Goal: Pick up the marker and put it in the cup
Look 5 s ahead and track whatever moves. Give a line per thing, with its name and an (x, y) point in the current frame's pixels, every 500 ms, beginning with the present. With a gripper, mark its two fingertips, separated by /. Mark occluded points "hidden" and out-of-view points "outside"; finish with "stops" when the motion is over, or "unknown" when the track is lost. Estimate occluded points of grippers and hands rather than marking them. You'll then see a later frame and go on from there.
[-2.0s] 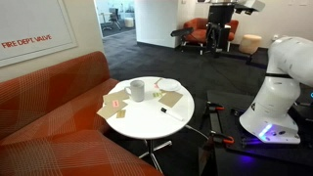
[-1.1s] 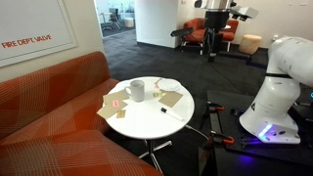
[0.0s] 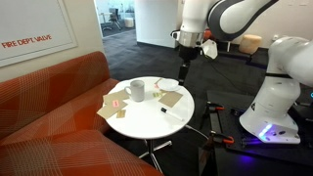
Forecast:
white marker with black cap: (172, 114) (172, 114) (172, 114) (172, 114) (172, 114) (172, 115) (171, 116) (171, 115) (168, 108) (164, 100) (159, 89)
gripper: (184, 75)/(181, 85) (179, 86)/(175, 95) (176, 93)/(170, 102) (174, 97)/(167, 106) (174, 101)/(167, 111) (173, 106)/(165, 115) (170, 110)/(165, 116) (167, 113)/(165, 115) (162, 108)/(161, 110) (161, 98)/(160, 100) (156, 86)/(154, 88)

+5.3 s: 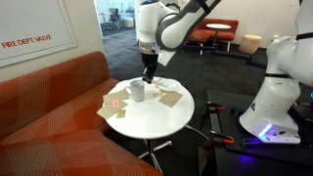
white marker with black cap: (155, 82) (149, 79) (144, 76) (140, 74) (138, 73) (139, 73) (138, 73) (136, 74) hidden hidden hidden
gripper: (151, 81)/(149, 83) (144, 77)/(143, 79) (139, 74)/(138, 77) (137, 72)/(135, 74) (137, 68)/(134, 70) (138, 66)/(135, 67) (142, 66)/(138, 66) (141, 64)/(137, 64) (139, 64)/(135, 64) (140, 69)/(137, 69) (141, 74)/(138, 74)

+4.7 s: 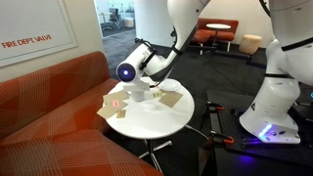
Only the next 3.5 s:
gripper: (140, 71)/(137, 71) (142, 75)/(136, 75) (145, 75)/(133, 76) (142, 75)/(128, 77) (139, 75)/(125, 78) (142, 68)/(127, 71) (146, 59)/(130, 61) (149, 57)/(132, 59)

